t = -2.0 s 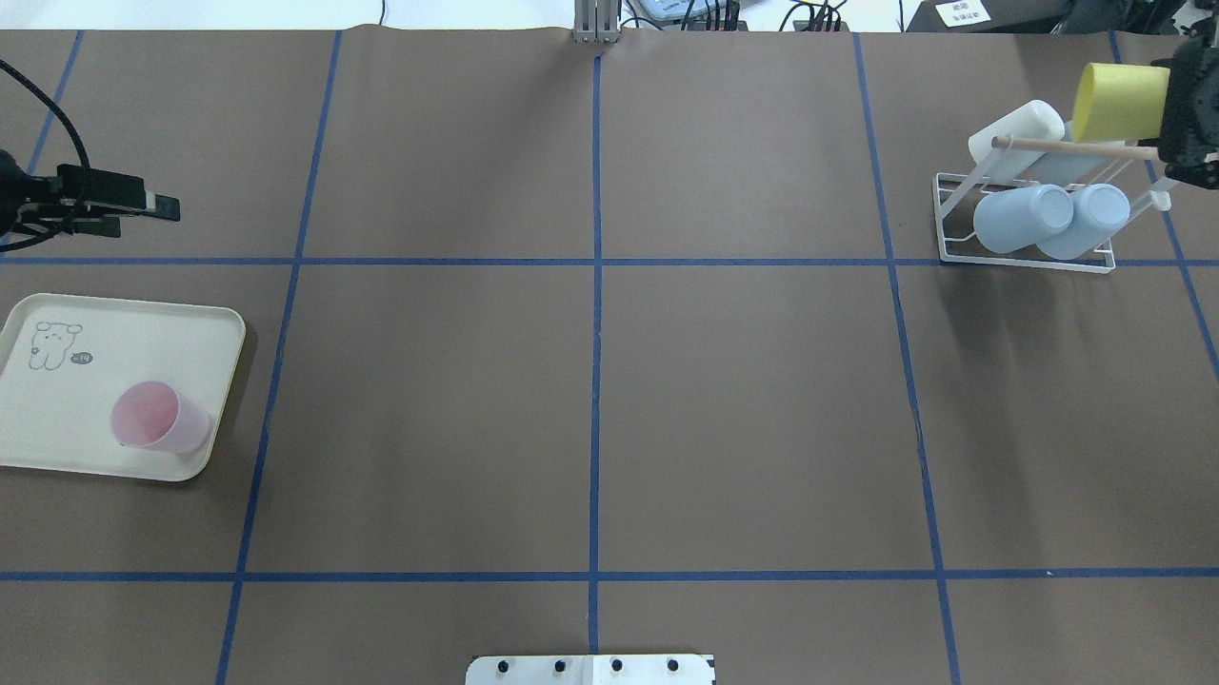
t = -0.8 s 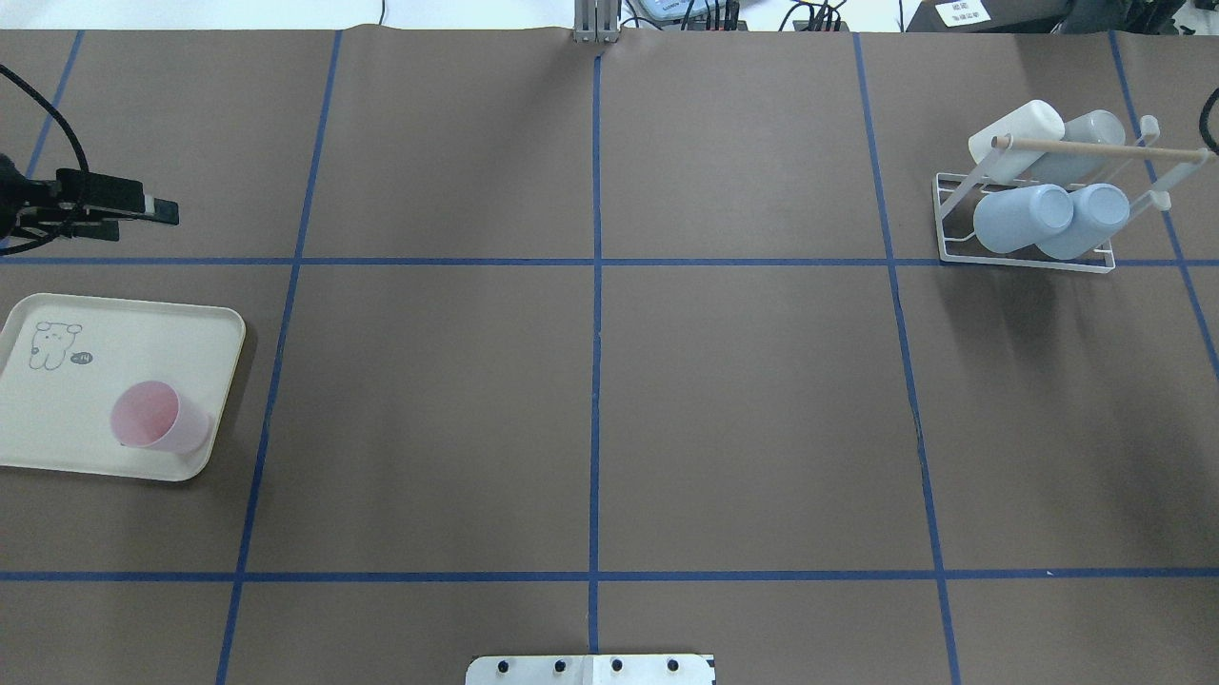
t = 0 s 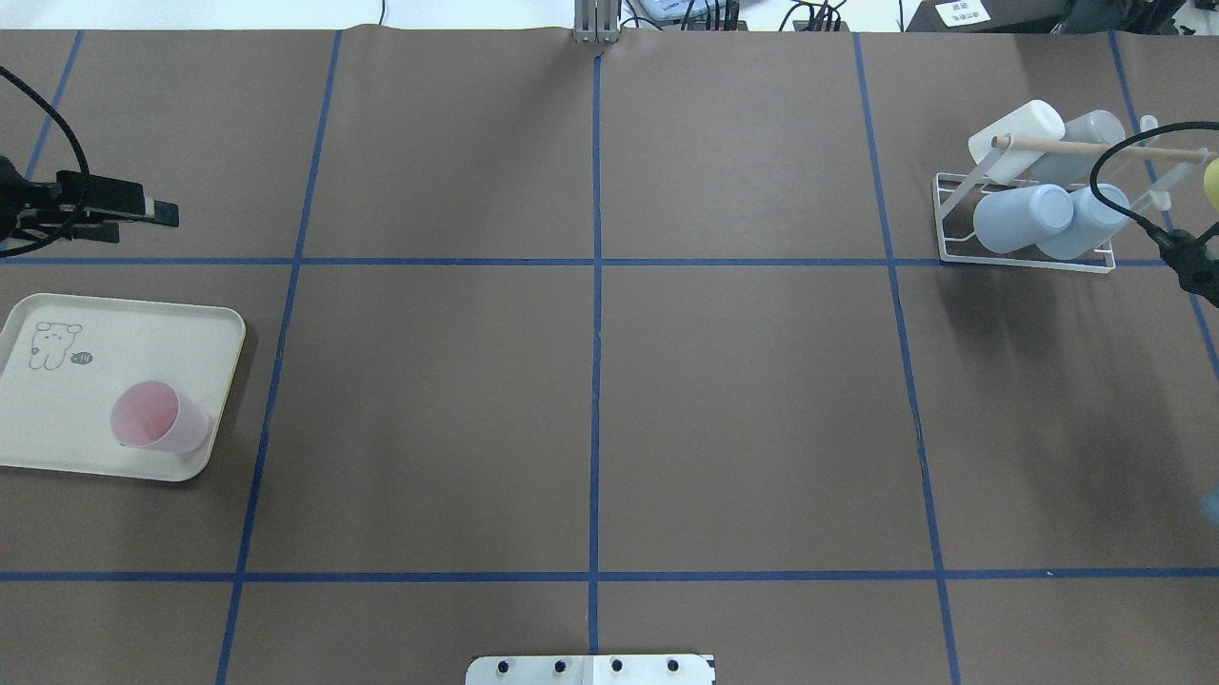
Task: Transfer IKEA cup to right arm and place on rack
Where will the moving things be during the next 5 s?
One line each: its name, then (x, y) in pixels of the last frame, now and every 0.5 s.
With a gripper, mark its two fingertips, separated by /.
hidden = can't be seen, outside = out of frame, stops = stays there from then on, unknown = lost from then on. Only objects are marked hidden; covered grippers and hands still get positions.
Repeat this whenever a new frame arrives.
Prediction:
yellow cup: (1217, 183) (1203, 183) (1179, 187) (1168, 195) (1159, 202) (1152, 208) (1148, 213) hidden (1143, 219) stops
robot's right gripper: outside outside outside outside/(1212, 138) outside/(1203, 150) outside/(1185, 160) outside/(1170, 156) (1193, 205)/(1140, 147) (1111, 241)/(1094, 166) (1007, 279)/(1025, 199) (866, 322)/(910, 260)

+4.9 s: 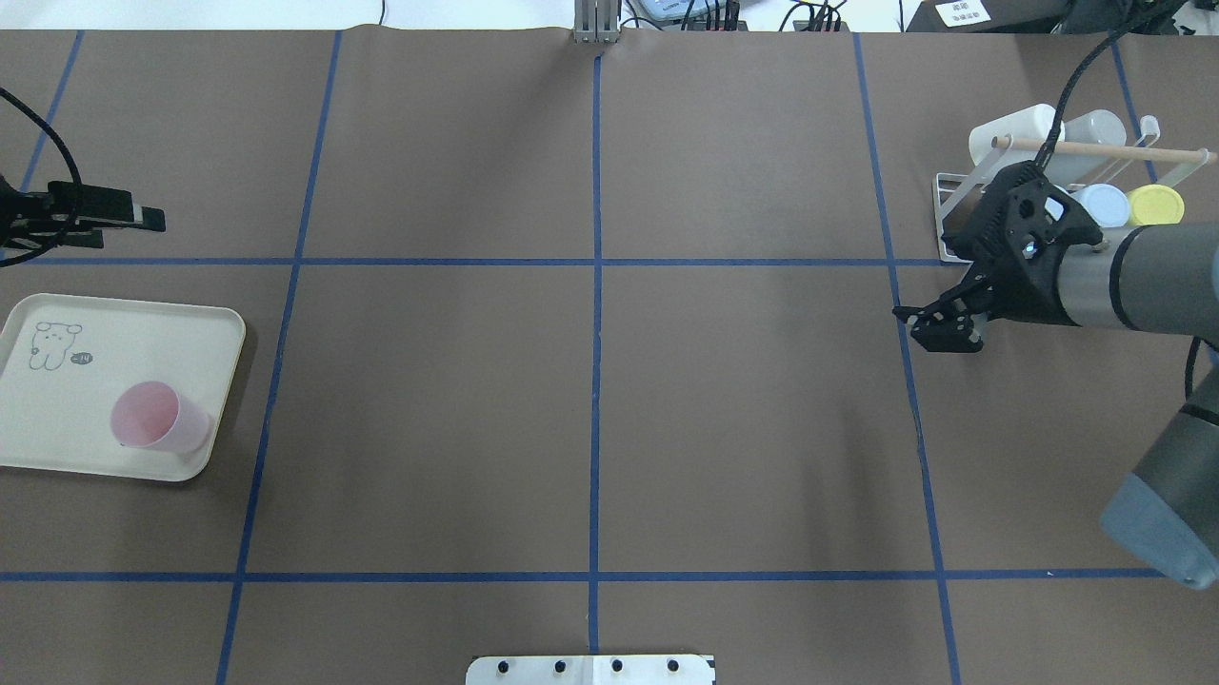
pink cup: (160, 417) (160, 417) (160, 417) (160, 417) (160, 417) (157, 418) (146, 403) (132, 379) (205, 315) (279, 251) (343, 208)
robot's left gripper: (104, 237)/(161, 222) (108, 281)/(169, 270) (61, 347)/(127, 344) (68, 394)/(134, 397) (87, 407)/(139, 410) (114, 410)/(125, 411) (115, 402)/(117, 402) (91, 360)/(93, 360) (173, 297)/(175, 297) (243, 249)/(244, 247) (282, 228)/(284, 226)
robot's right gripper: (898, 312)/(940, 244) (791, 366)/(836, 312) (781, 374)/(828, 320) (782, 374)/(828, 318) (792, 365)/(837, 308) (791, 359)/(835, 303) (788, 358)/(832, 301) (769, 351)/(815, 293) (709, 329)/(755, 266) (640, 320)/(690, 252) (570, 317)/(620, 240)

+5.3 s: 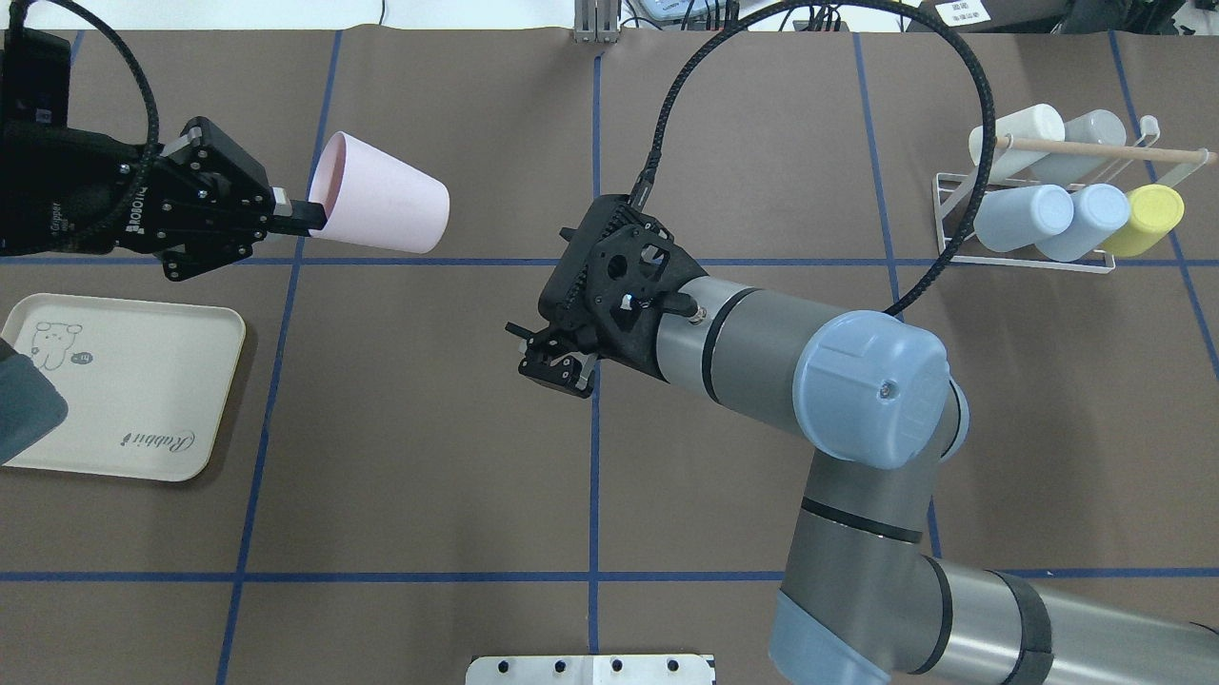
pink cup: (377, 196) (401, 211) (408, 221) (419, 234) (435, 246) (451, 247) (453, 247) (455, 244) (471, 225) (537, 174) (630, 137)
robot's left gripper: (319, 220)/(320, 218) (343, 234)/(344, 231) (353, 247)/(354, 244) (358, 255)/(359, 253) (377, 266)/(379, 263) (393, 268)/(395, 265) (396, 267)/(398, 265) (393, 276)/(408, 250) (361, 291)/(399, 223) (302, 268)/(344, 215) (200, 259)/(254, 230)
robot's right gripper: (516, 326)/(564, 241) (468, 336)/(513, 240) (463, 337)/(504, 239) (457, 336)/(495, 234) (459, 332)/(495, 231) (460, 329)/(496, 227) (458, 319)/(492, 223) (463, 289)/(491, 216) (470, 281)/(499, 209) (536, 233)/(567, 166) (648, 186)/(673, 118)

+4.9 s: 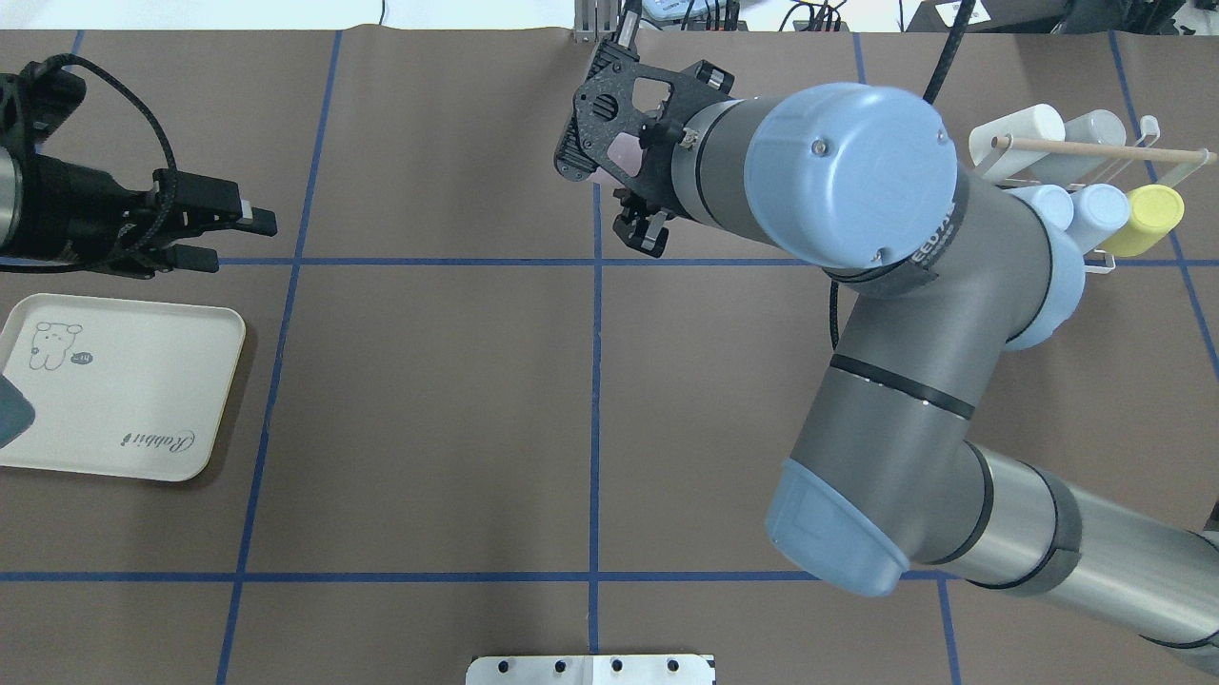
pink cup: (613, 145) (702, 101) (847, 73) (975, 77) (1080, 60) (1154, 50) (1163, 55) (1168, 70) (1173, 84) (1179, 94) (1179, 98)
robot's left gripper: (221, 258)/(273, 224) (114, 262)/(173, 249) (73, 256)/(136, 249) (11, 250)/(79, 256) stops
robot's right gripper: (625, 194)/(652, 126) (769, 151)/(779, 79) (929, 112)/(919, 40) (1088, 74)/(1054, 12) (1189, 60)/(1143, 10) outside outside/(1180, 6) outside/(1187, 27) outside/(1192, 39) outside/(1206, 50) outside/(1195, 49)

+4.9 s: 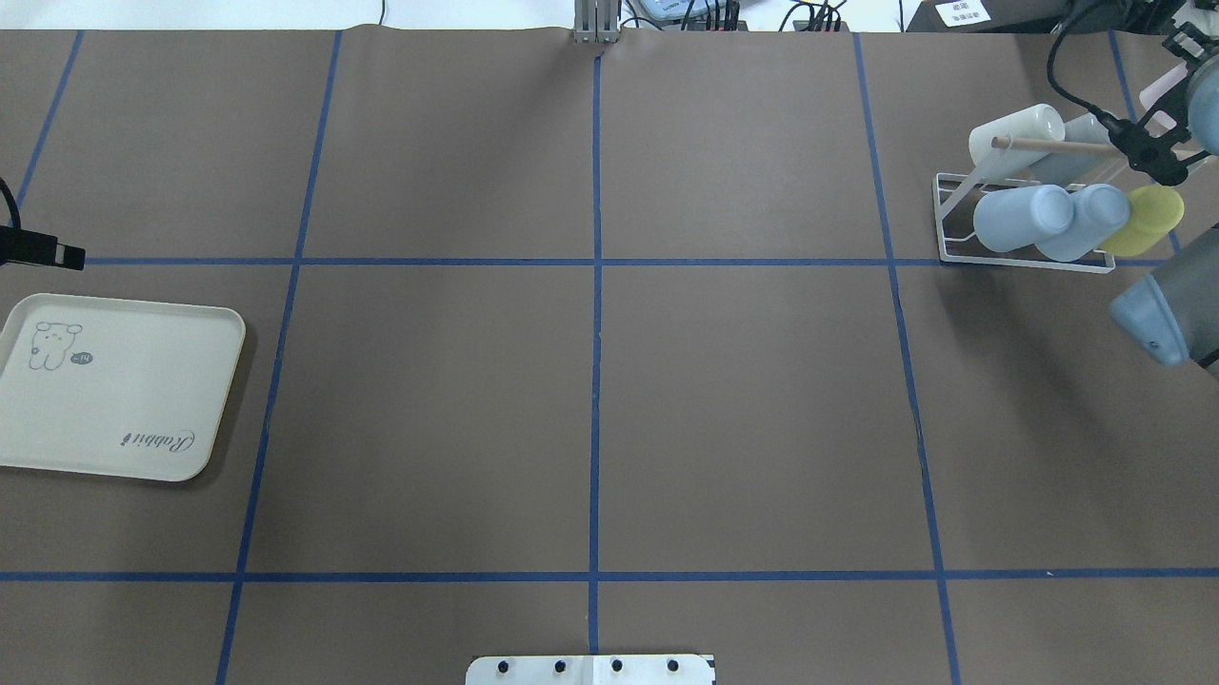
pink cup: (1179, 97) (1176, 101) (1172, 105) (1169, 107) (1166, 109) (1164, 110) (1157, 114) (1133, 116) stops
robot's right gripper: outside/(1198, 49) outside/(1194, 52) outside/(1195, 59) outside/(1188, 62) outside/(1183, 65) outside/(1180, 68) outside/(1177, 71) outside/(1171, 71) outside/(1169, 72) outside/(1163, 67) (1216, 93)/(1156, 45)

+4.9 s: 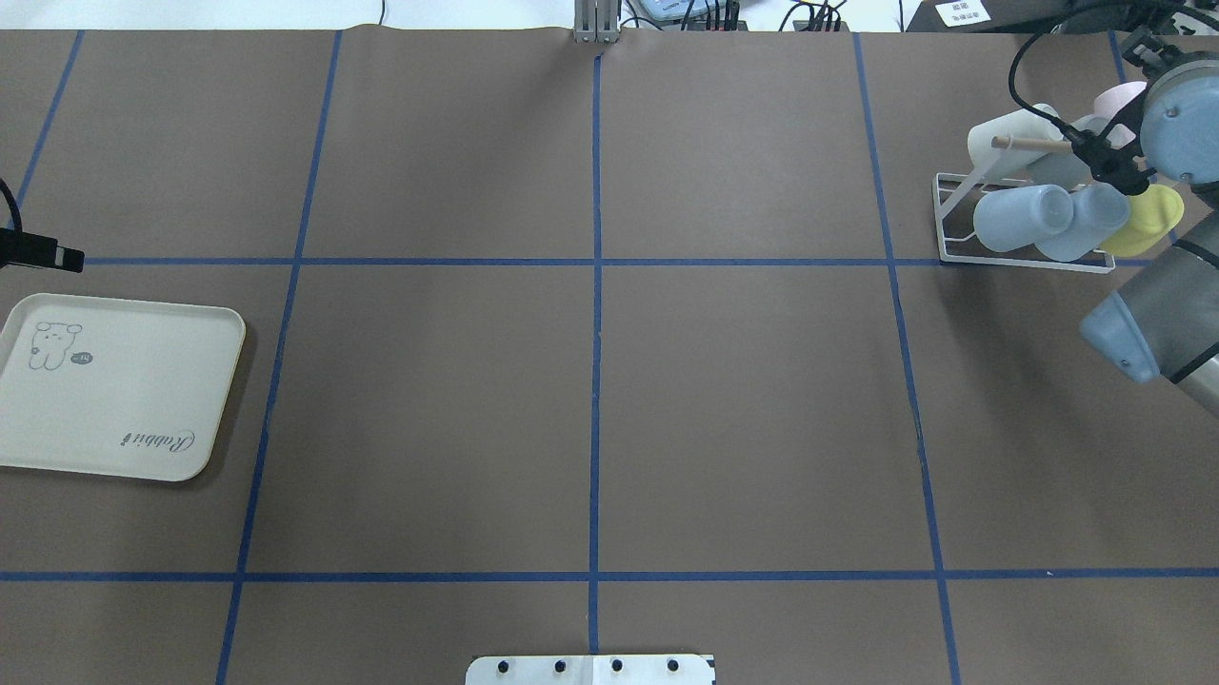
robot's left gripper: (10, 256)/(78, 262) (10, 256)/(78, 262) (10, 256)/(77, 261) outside/(34, 238) outside outside outside outside outside stops
robot's right gripper: (1216, 96)/(1154, 48) outside/(1165, 31) outside/(1207, 0) (1208, 91)/outside (1217, 107)/outside outside outside outside outside stops

